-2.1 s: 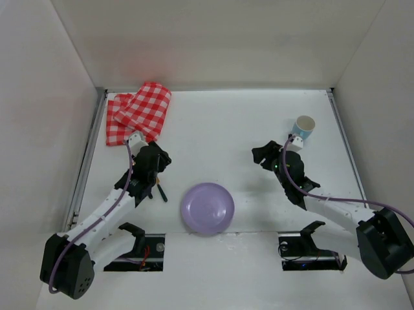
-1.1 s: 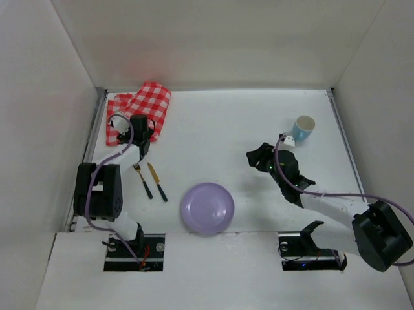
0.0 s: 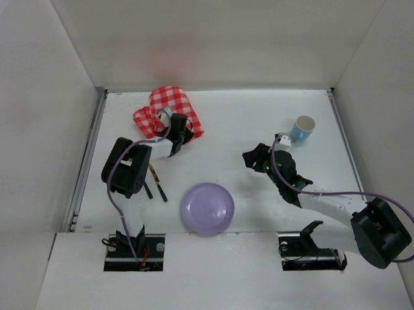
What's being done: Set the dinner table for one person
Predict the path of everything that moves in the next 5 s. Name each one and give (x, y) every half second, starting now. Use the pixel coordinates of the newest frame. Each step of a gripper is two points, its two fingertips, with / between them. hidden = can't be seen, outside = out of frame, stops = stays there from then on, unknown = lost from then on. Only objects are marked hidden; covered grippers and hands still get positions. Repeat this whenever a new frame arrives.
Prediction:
red checkered cloth: (169, 116) (197, 124) (200, 128) (200, 128) (200, 128) (200, 128) (199, 128) (206, 131) (217, 133) (222, 133) (222, 135)
robot's left gripper: (190, 134)/(191, 133) (214, 149)/(217, 147) (202, 135)/(209, 130) (160, 157)/(166, 150) (155, 159)/(160, 152) (157, 160)/(162, 153) (159, 161)/(164, 154) (175, 166)/(181, 159) (177, 163)/(181, 160) (174, 160)/(176, 158) (166, 162)/(172, 156)
robot's right gripper: (243, 153)/(252, 155) (247, 150)/(257, 153) (245, 152)/(247, 152) (197, 144)/(214, 138) (185, 148)/(200, 136) (185, 139)/(196, 130) (189, 140)/(191, 138) (226, 108)/(227, 108) (259, 144)/(261, 146) (272, 145)/(277, 151) (268, 144)/(279, 152)

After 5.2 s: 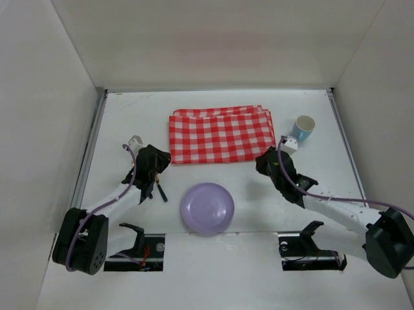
purple plate: (208, 208) (208, 208) (210, 195) (215, 152) (215, 131) stops
robot's left gripper: (166, 157)/(169, 154) (192, 162)/(194, 161) (174, 151)/(178, 149) (162, 158)/(167, 155) (164, 158)/(169, 154) (166, 159)/(171, 156) stops
robot's right gripper: (257, 159)/(257, 159) (229, 197)/(239, 196) (231, 197)/(231, 197) (241, 136)/(241, 136) (234, 133)/(235, 133) (240, 131)/(249, 134) (301, 127)/(312, 134) (296, 129)/(307, 136) (298, 136)/(306, 140) (304, 135)/(305, 136) (296, 130)/(298, 130)

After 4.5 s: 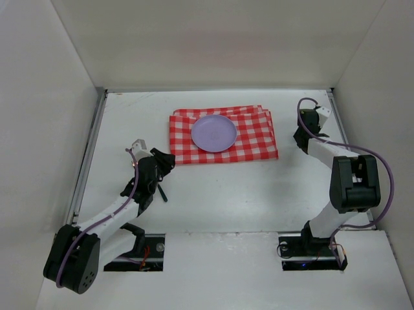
robot's left gripper: (168, 158)/(173, 155) (168, 158)/(173, 155) (169, 159)/(174, 156) (170, 161)/(175, 158) (170, 161)/(175, 157) (169, 160)/(174, 156) (155, 162)/(161, 157) (154, 185)/(161, 182) (157, 186)/(163, 183) stops
robot's right gripper: (304, 135)/(306, 136) (294, 128)/(296, 128) (259, 104)/(261, 104) (251, 113)/(253, 113) (249, 115)/(251, 115) (243, 116)/(257, 117) (257, 111)/(270, 113) (259, 145)/(263, 146) (255, 152)/(262, 154) stops

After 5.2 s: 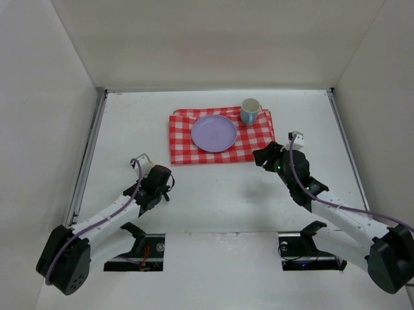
gold knife with dark handle: (158, 181) (196, 155) (246, 143) (263, 138) (265, 133) stops
gold fork with dark handle: (142, 179) (142, 179) hidden (142, 179) (142, 179) (142, 179) (142, 179) (142, 179) (142, 179) (142, 179) (155, 161)
robot's left gripper: (159, 185)/(162, 183) (197, 155)/(200, 154) (243, 148)/(246, 147) (261, 143)/(264, 142) (264, 135)/(267, 134) (262, 138)/(265, 136) (259, 141)/(265, 138) (201, 142)/(205, 141) (140, 186)/(145, 182) (142, 185)/(145, 182) (146, 178)/(149, 176)
robot's right gripper: (254, 151)/(264, 154) (261, 148)/(273, 153) (283, 147)/(288, 150) (290, 149)/(291, 150) (290, 149)/(292, 151) (290, 149)/(292, 150) (290, 149)/(292, 151) (275, 157)/(275, 157) (265, 155)/(267, 156) (263, 156)/(266, 157) (261, 153)/(270, 156)

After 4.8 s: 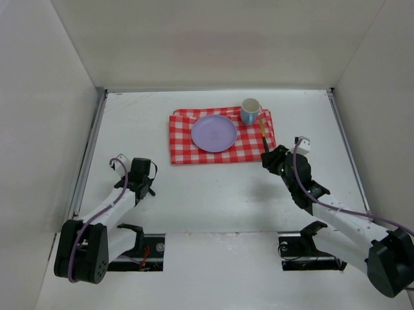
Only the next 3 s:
gold fork with dark handle: (141, 179) (173, 138) (183, 136) (182, 138) stops
robot's left gripper: (142, 184)/(144, 182) (173, 142)/(176, 141) (182, 141)/(185, 140) (179, 144)/(185, 143) (167, 144)/(176, 140) (138, 178)/(146, 170) (138, 182)/(145, 174)
robot's right gripper: (262, 154)/(268, 156) (261, 153)/(271, 156) (261, 151)/(272, 156) (260, 152)/(271, 157) (261, 151)/(272, 155) (280, 149)/(284, 151) (284, 150)/(293, 157)

